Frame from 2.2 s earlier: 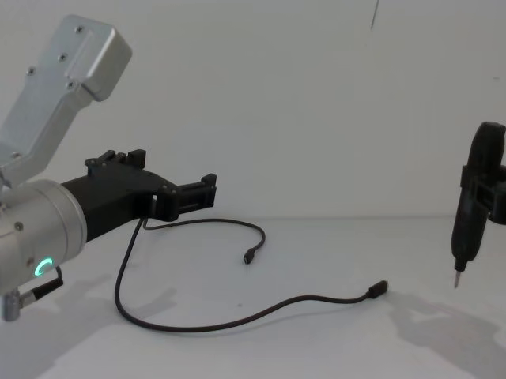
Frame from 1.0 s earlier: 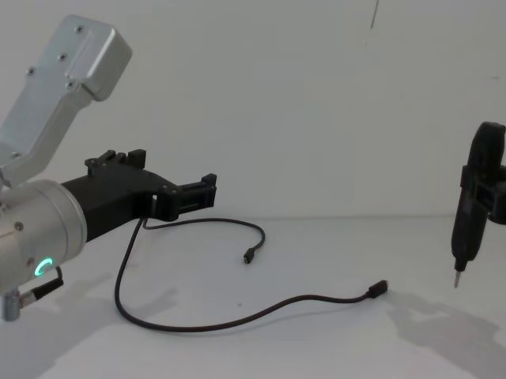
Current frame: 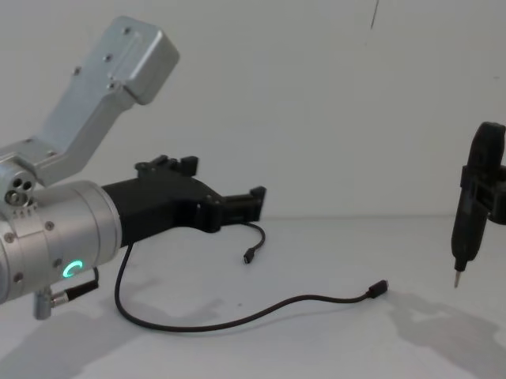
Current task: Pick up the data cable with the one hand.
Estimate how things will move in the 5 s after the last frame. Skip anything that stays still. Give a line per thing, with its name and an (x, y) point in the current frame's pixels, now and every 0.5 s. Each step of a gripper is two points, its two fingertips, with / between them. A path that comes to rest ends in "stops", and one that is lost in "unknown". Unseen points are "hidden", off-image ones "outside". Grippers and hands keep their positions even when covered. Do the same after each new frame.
black data cable: (225, 284) (225, 284) (225, 284) (225, 284) (225, 284) (225, 284) (225, 284) (223, 284) (218, 278) (204, 260) (187, 245)
robot's left gripper: (200, 159)/(262, 191) (233, 185)/(292, 218) (246, 199)/(300, 231) (266, 225)/(315, 260) (277, 249)/(323, 287) (283, 269)/(329, 307) (295, 279)/(325, 303) (304, 288)/(313, 295) (303, 287)/(307, 289) (280, 238)/(284, 240) (230, 209)/(234, 211)

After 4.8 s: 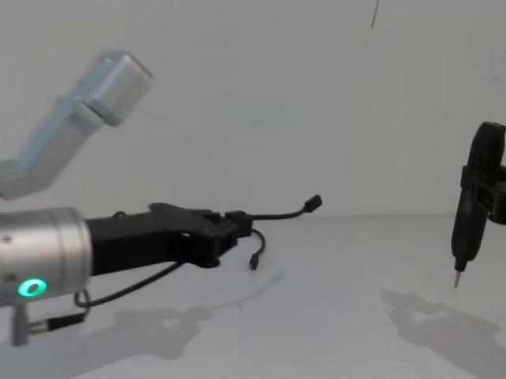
black data cable: (190, 244) (182, 246) (184, 251) (196, 256) (200, 258) stops
black voltage tester pen: (477, 197) (477, 197) (477, 196) (468, 171) (445, 127) (426, 114) (417, 116) (407, 118) (403, 118) (402, 123) (401, 127)
robot's left gripper: (245, 217)/(249, 219) (222, 210)/(226, 212) (247, 224)/(251, 227) (264, 231)/(268, 234) (269, 232)/(273, 235) stops
robot's right gripper: (466, 174)/(486, 171) (466, 174)/(486, 171) (466, 174)/(486, 171) (462, 152)/(482, 149) (432, 96)/(452, 95) (414, 90)/(434, 90) (405, 92)/(424, 93) (398, 94)/(417, 95) (394, 95)/(412, 96) (392, 100)/(411, 101) (392, 105)/(410, 105)

